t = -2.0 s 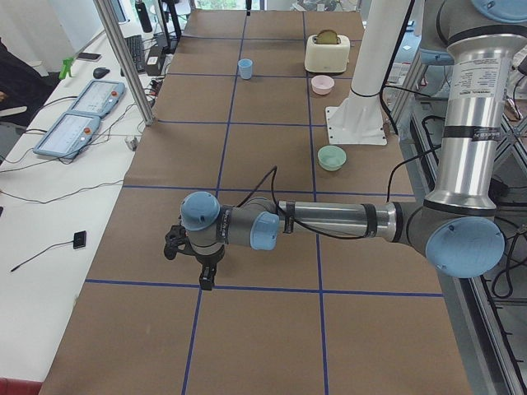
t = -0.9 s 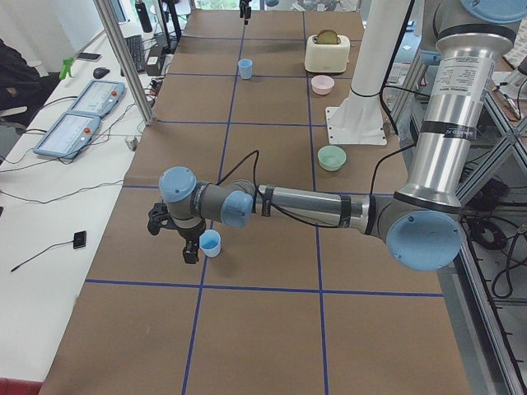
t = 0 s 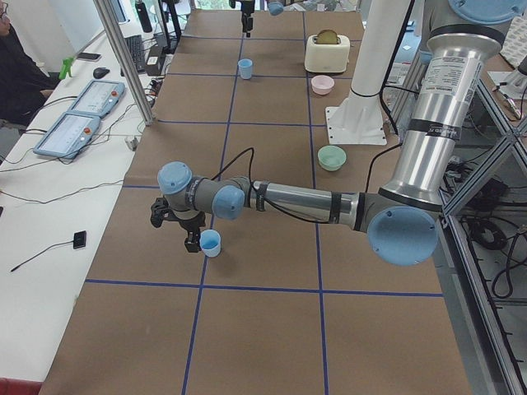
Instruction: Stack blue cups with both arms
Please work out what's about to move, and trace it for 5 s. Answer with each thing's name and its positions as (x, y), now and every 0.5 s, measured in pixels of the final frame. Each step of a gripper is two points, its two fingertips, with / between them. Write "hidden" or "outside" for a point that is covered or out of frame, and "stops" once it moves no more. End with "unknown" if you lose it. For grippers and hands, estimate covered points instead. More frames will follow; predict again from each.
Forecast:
light blue cup: (211, 244) (211, 244) (211, 244) (211, 244) (211, 238) (212, 213) (216, 186) (226, 157) (235, 134) (241, 121) (247, 113)
left gripper: (192, 252)/(196, 241) (195, 257)/(199, 247) (198, 262)/(202, 252) (200, 262)/(204, 252) (202, 255)/(205, 247) (202, 227)/(207, 220) (207, 198)/(212, 192) (221, 165)/(225, 161) (233, 139)/(236, 136) (242, 124)/(245, 121) (250, 116)/(252, 113)
right gripper: (248, 38)/(249, 35) (248, 45)/(249, 41) (249, 51)/(250, 48) (251, 56)/(251, 53) (251, 60)/(252, 56) (249, 61)/(250, 58) (247, 63)/(247, 60) (246, 64)/(246, 62) (245, 65)/(245, 63) (245, 65)/(245, 63) (241, 62)/(241, 59)

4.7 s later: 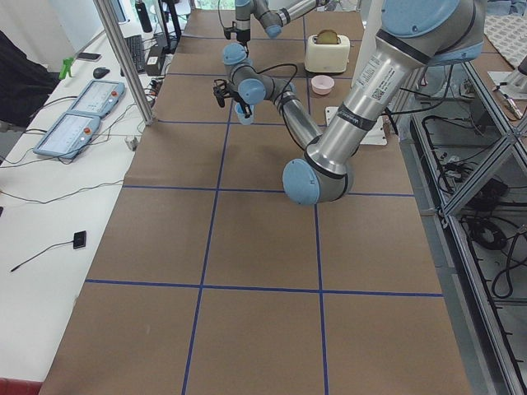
light blue cup: hidden hidden (234, 60) (233, 63) hidden hidden hidden (254, 105) (254, 108) (254, 111) hidden
left gripper: (246, 117)/(249, 114) (253, 115)/(255, 112) (257, 114)/(259, 111) (256, 116)/(259, 113) (255, 116)/(258, 112) (254, 117)/(256, 113) (248, 122)/(250, 119) (243, 127)/(244, 123) (240, 128)/(242, 124) (238, 129)/(240, 125) (225, 143)/(228, 139)
right gripper: (245, 65)/(245, 63) (238, 59)/(238, 56) (233, 56)/(233, 53) (232, 58)/(232, 55) (238, 69)/(238, 66) (244, 79)/(244, 77) (250, 90)/(250, 87) (254, 99)/(254, 97) (251, 97)/(251, 94) (246, 90)/(246, 86) (233, 70)/(234, 66)

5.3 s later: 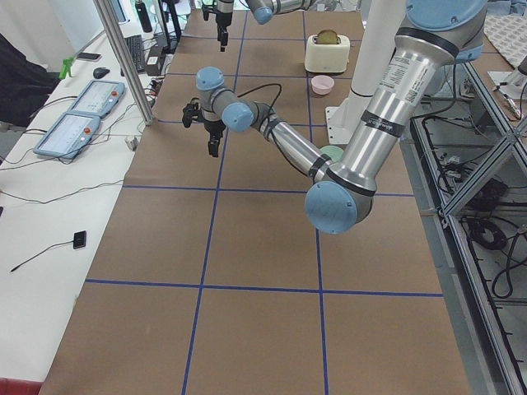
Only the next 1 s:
left gripper: (212, 157)/(217, 152) (199, 200)/(204, 193) (186, 238)/(192, 229)
right gripper: (222, 52)/(223, 48) (230, 31)/(230, 28) (236, 13)/(236, 11)

